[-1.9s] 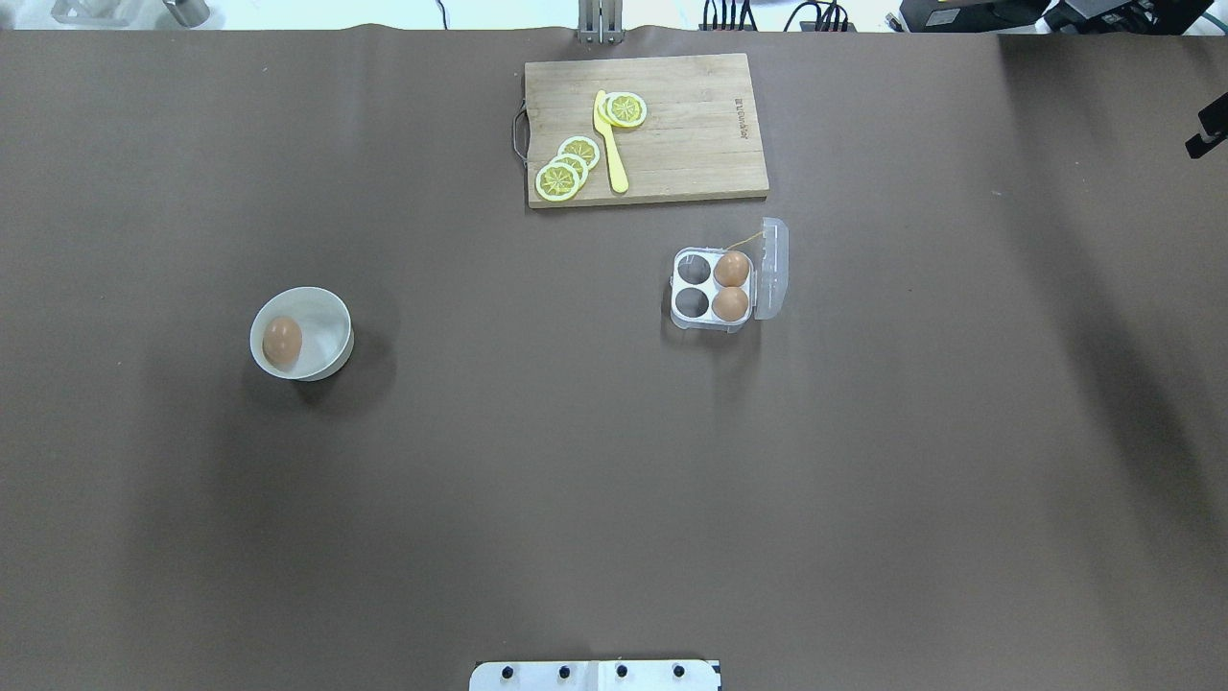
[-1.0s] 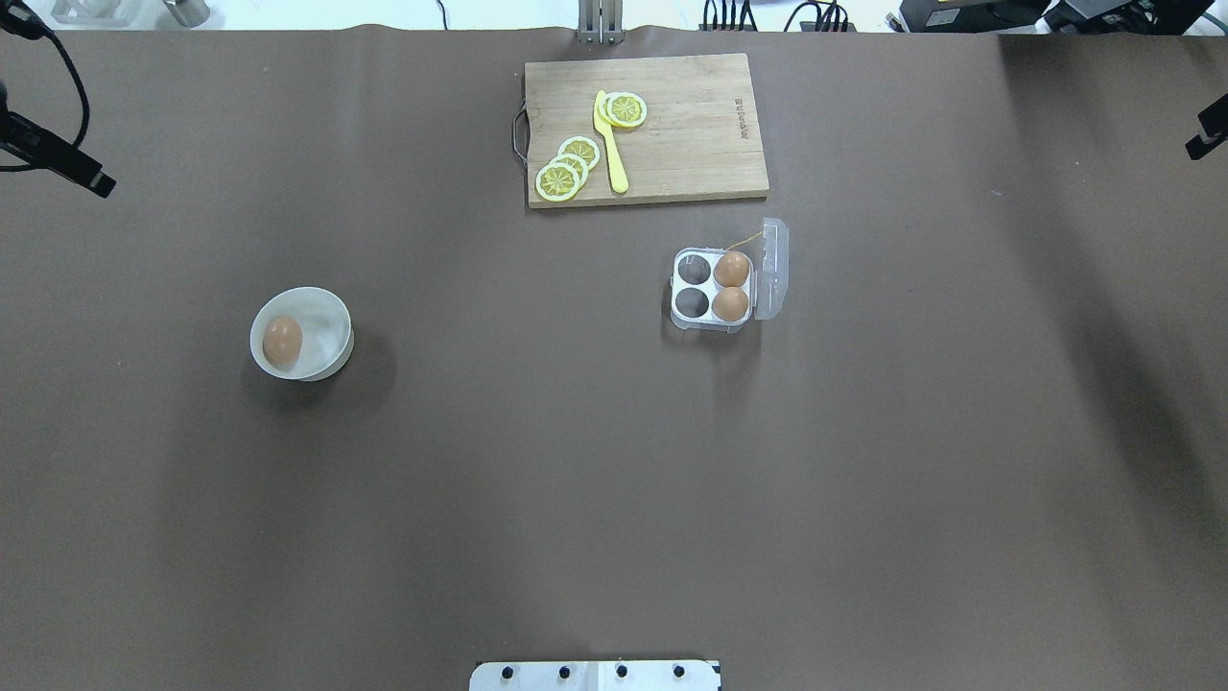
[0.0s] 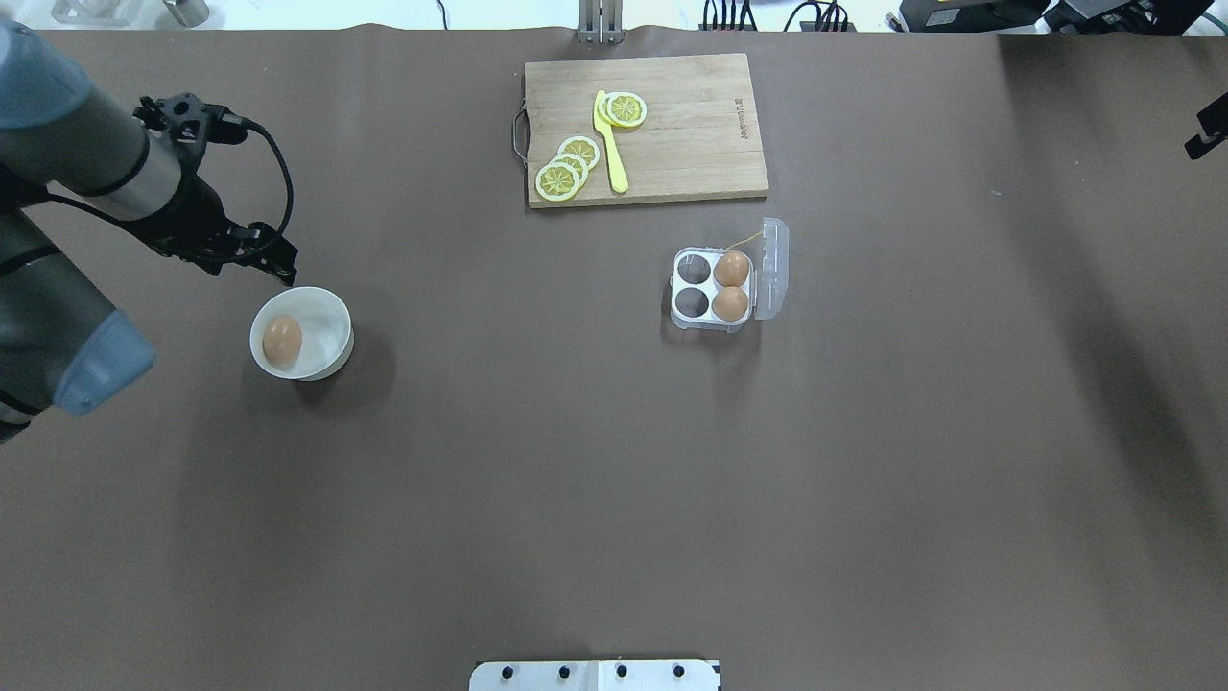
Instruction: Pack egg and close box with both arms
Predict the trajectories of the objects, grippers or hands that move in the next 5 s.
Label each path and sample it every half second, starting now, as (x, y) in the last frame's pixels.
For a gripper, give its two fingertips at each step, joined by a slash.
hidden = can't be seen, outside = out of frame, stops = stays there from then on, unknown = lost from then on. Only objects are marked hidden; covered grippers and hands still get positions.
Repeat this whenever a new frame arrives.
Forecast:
robot's left gripper: (221, 267)/(289, 278) (246, 291)/(307, 302) (257, 306)/(315, 316) (263, 319)/(319, 330) (260, 325)/(315, 336) (264, 332)/(318, 343) (270, 339)/(325, 351) (272, 344)/(319, 355) (275, 347)/(317, 357) (280, 348)/(317, 357) (288, 343)/(321, 351)

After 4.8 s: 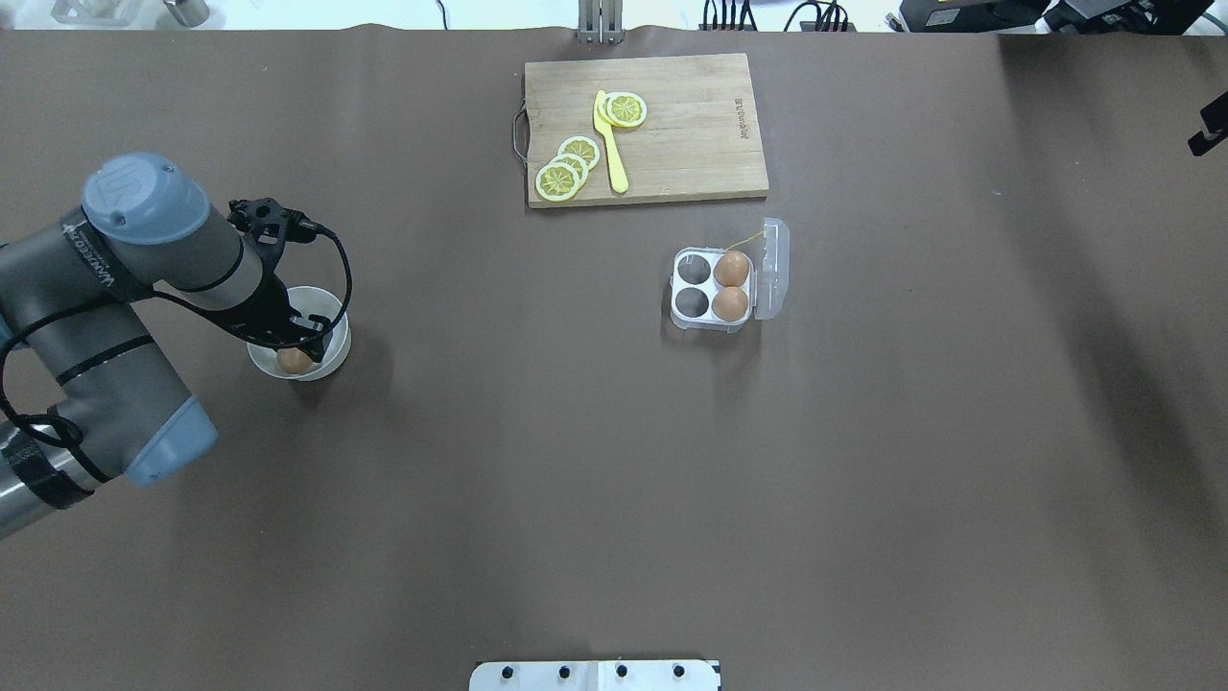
brown egg: (295, 355) (314, 305) (363, 247) (473, 191) (591, 177) (641, 205) (675, 235) (682, 259) (687, 276) (691, 293) (693, 299)
robot's left gripper: (285, 347)/(318, 354) (290, 316)/(324, 324) (351, 241)/(386, 245) (458, 178)/(496, 176) (573, 169)/(610, 165) (639, 201)/(676, 199) (659, 239)/(694, 239) (672, 266)/(707, 266) (674, 262)/(718, 263) (655, 256)/(725, 257) (587, 227)/(655, 237)
robot's right gripper: (1188, 154)/outside (1188, 154)/outside (1190, 159)/outside (1198, 162)/outside (1204, 171)/outside (1210, 170)/outside (1215, 172)/outside (1216, 174)/outside (1217, 173)/outside (1215, 169)/outside (1195, 153)/outside

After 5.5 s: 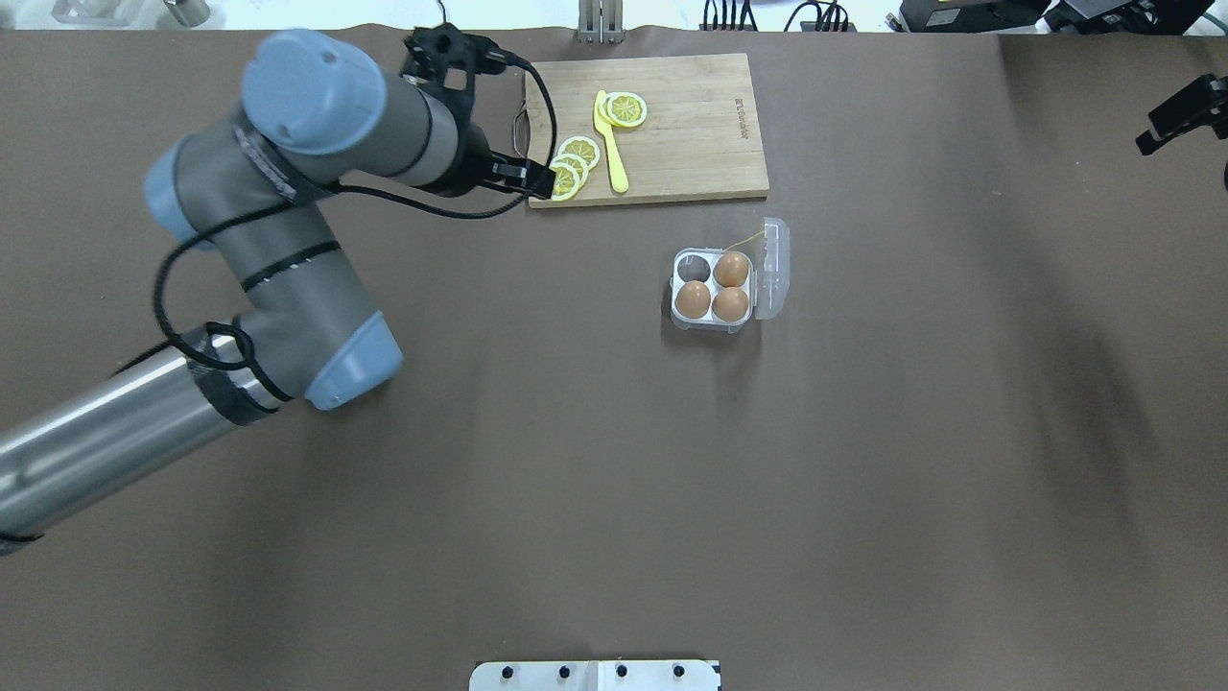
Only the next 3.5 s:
robot's left gripper: (414, 152)/(483, 171) (227, 87)/(291, 114) (181, 73)/(245, 101) (171, 77)/(235, 106) (166, 79)/(230, 108) (60, 86)/(126, 113) outside outside
robot's right gripper: (1094, 161)/(1161, 142) (955, 222)/(998, 198) (868, 263)/(883, 251) (796, 281)/(810, 267) (756, 277)/(776, 253) (872, 205)/(922, 164) (1050, 135)/(1117, 107) (1207, 146)/outside

